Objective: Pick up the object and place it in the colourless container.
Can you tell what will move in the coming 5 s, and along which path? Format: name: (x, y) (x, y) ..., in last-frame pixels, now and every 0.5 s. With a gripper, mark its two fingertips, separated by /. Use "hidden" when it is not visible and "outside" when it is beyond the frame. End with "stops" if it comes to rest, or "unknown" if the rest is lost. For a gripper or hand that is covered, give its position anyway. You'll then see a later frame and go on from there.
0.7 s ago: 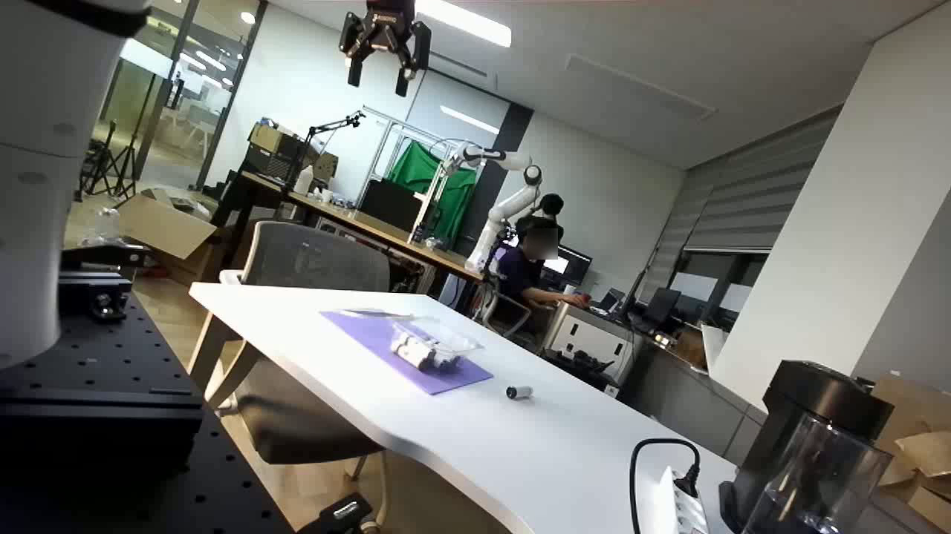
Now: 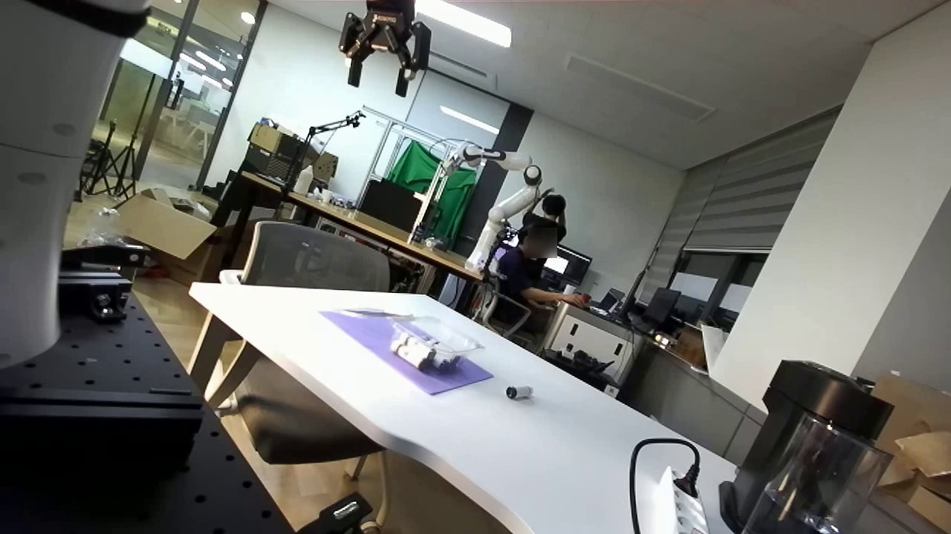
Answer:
gripper: (401, 95)/(357, 85) (463, 137)/(418, 127) (527, 238)/(482, 226) (556, 285)/(512, 273) (557, 284)/(513, 271) (561, 294)/(519, 281) (573, 333)/(536, 318) (563, 364)/(529, 347) (553, 383)/(520, 365) (535, 394)/(509, 377) (526, 390)/(516, 383)

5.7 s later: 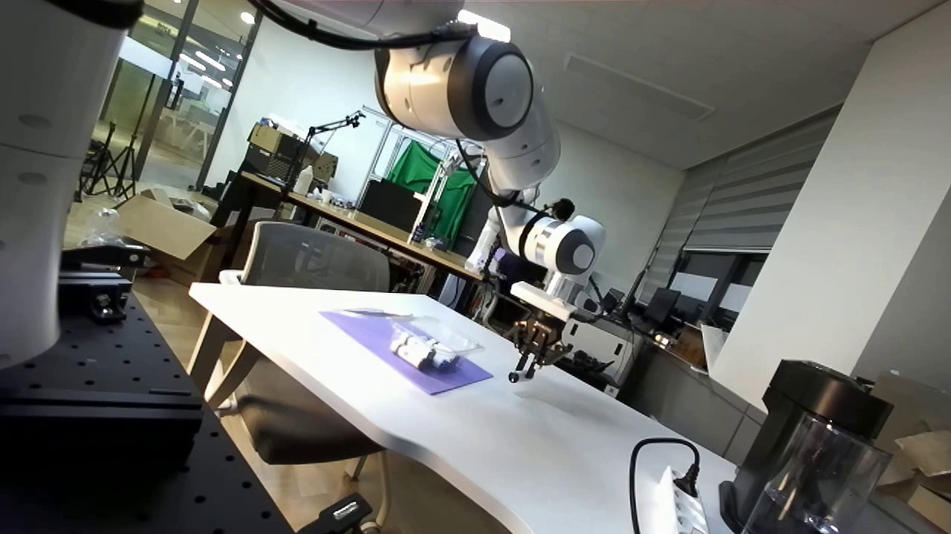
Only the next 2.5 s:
small grey cylinder: (520, 377) (515, 334) (492, 311) (468, 312) (445, 324) (438, 343)
gripper: (529, 376)/(521, 371) (527, 333)/(519, 328) (500, 311)/(492, 306) (475, 311)/(466, 306) (450, 322)/(440, 317) (458, 326)/(430, 312)

